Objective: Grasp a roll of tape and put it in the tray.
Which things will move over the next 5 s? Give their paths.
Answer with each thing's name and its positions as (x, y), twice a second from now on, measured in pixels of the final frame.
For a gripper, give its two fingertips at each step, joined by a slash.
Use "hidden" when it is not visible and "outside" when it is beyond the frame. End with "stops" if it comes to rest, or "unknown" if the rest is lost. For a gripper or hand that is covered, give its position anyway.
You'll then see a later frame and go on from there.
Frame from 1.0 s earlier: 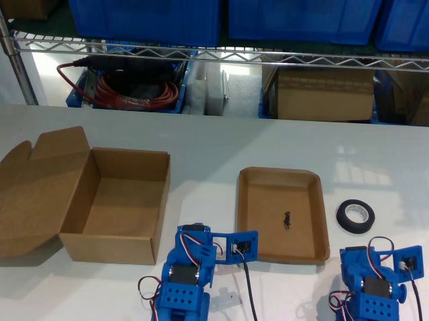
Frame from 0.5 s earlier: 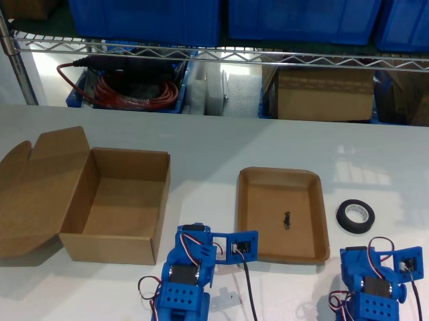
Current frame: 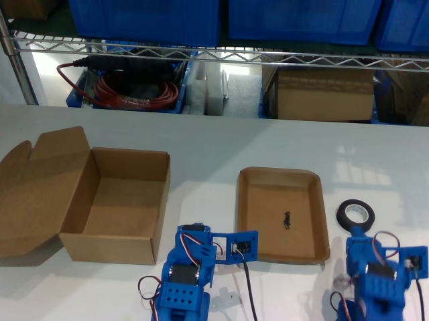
black tape roll: (355, 216) (355, 216) (356, 218) (331, 211) (279, 194) (275, 208) (273, 216) stops
right gripper: (356, 228)/(357, 235) (365, 212)/(359, 227) (370, 207)/(361, 222) (344, 208)/(336, 213) (292, 198)/(284, 198) (283, 200)/(282, 207) (293, 205)/(301, 219) (342, 238)/(343, 245) (349, 245)/(349, 251) (346, 245)/(346, 251) (345, 245)/(345, 251)

